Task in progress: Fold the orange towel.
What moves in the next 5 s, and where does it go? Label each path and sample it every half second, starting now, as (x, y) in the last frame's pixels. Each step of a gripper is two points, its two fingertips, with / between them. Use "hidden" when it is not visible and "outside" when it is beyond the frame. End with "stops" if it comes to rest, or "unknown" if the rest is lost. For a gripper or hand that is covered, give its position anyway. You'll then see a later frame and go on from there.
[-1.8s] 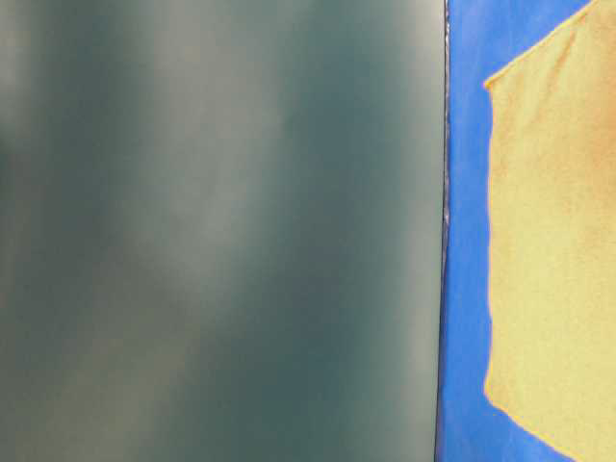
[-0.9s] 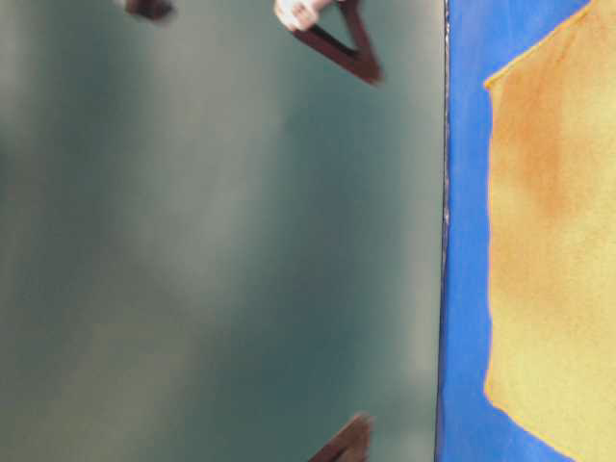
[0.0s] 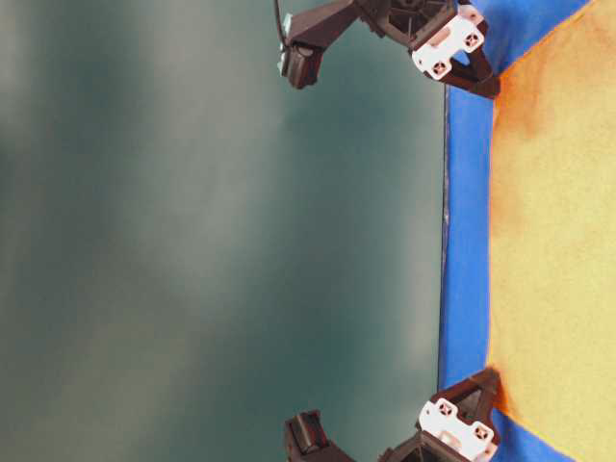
orange towel: (560, 236) (560, 236) (569, 234) (578, 232) (587, 231) stops
left gripper: (499, 375)/(491, 368) (496, 381)/(490, 376) outside outside outside outside outside (528, 451)/(515, 446) (567, 448)/(539, 443) (606, 446)/(563, 439) (591, 444)/(584, 438)
right gripper: (500, 91)/(494, 97) (499, 91)/(493, 97) (512, 64)/(506, 71) (525, 37)/(519, 44) (542, 12)/(536, 18) (574, 4)/(565, 7) (563, 10)/(550, 14) (526, 13)/(514, 17) (559, 21)/(546, 25) (593, 29)/(578, 33) (590, 26)/(583, 33)

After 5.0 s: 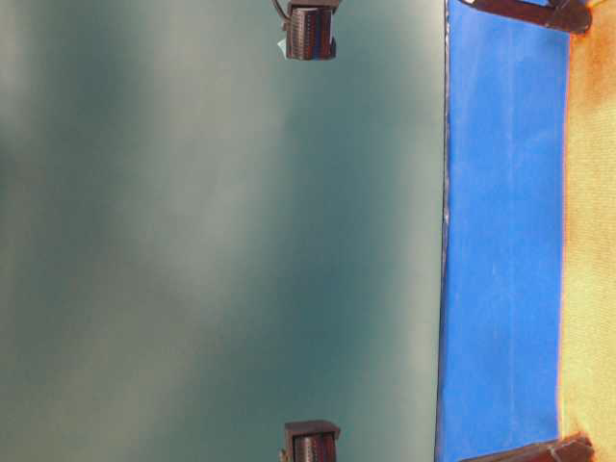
orange towel: (590, 233) (532, 231) (475, 234) (469, 252) (481, 167) (477, 78) (516, 92) (550, 109) (548, 129) (544, 142) (545, 155)
left gripper: (591, 444)/(584, 438) (468, 454)/(460, 448) (383, 460)/(375, 458) (377, 415)/(369, 407) (397, 182)/(385, 175) (401, 16)/(389, 8) (515, 66)/(503, 57) (612, 120)/(602, 113) (614, 173)/(604, 166) (601, 237)/(572, 208) (512, 340)/(460, 314)
right gripper: (590, 26)/(583, 33) (455, 22)/(448, 30) (373, 11)/(366, 17) (365, 47)/(358, 55) (339, 139)/(333, 146) (340, 142)/(333, 148) (377, 159)/(370, 165) (410, 176)/(403, 182) (415, 192)/(407, 198) (415, 188)/(408, 195) (383, 135)/(377, 141)

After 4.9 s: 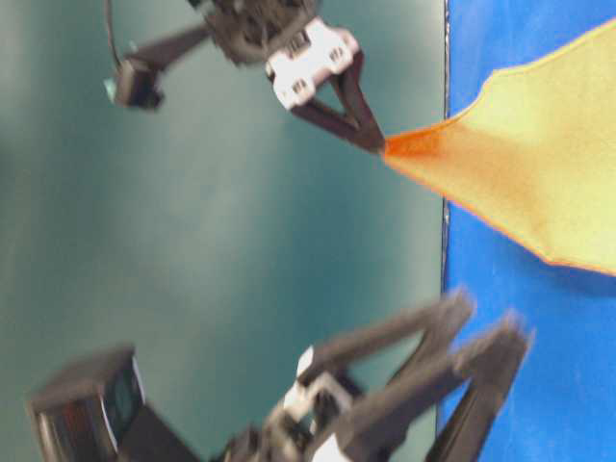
orange towel: (544, 154) (550, 158) (555, 162) (555, 162) (556, 162) (557, 163) (555, 164) (543, 168) (530, 172) (523, 176) (562, 174)
left gripper: (525, 329)/(468, 300) (441, 401)/(414, 388) (373, 436)/(367, 434) (382, 321)/(370, 315) (453, 243)/(446, 237) (485, 241)/(477, 235) (505, 240)/(499, 234) (479, 247)/(472, 241) (452, 254)/(446, 248) (440, 268)/(433, 261) (546, 285)/(536, 277)
right gripper: (385, 146)/(379, 153) (375, 69)/(366, 75) (370, 14)/(359, 18) (400, 51)/(393, 57) (480, 96)/(473, 102) (497, 105)/(491, 111) (507, 111)/(501, 118) (476, 110)/(470, 116) (446, 108)/(440, 115) (431, 103)/(424, 109) (520, 79)/(512, 88)

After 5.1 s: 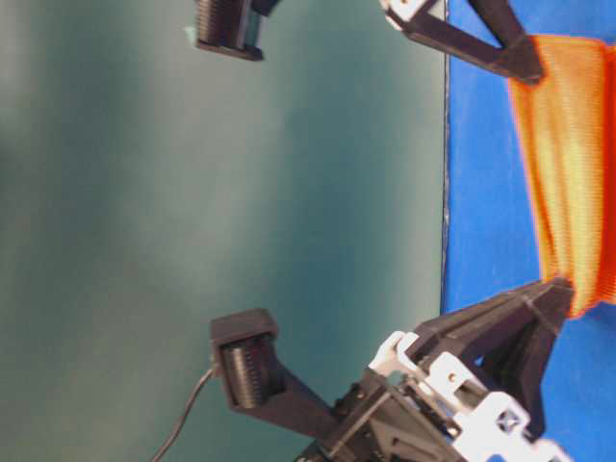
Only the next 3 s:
left gripper: (573, 287)/(561, 279) (591, 285)/(566, 278) (563, 318)/(522, 303) outside outside outside outside
right gripper: (542, 74)/(533, 83) (575, 73)/(558, 77) (589, 60)/(560, 70) outside outside outside outside

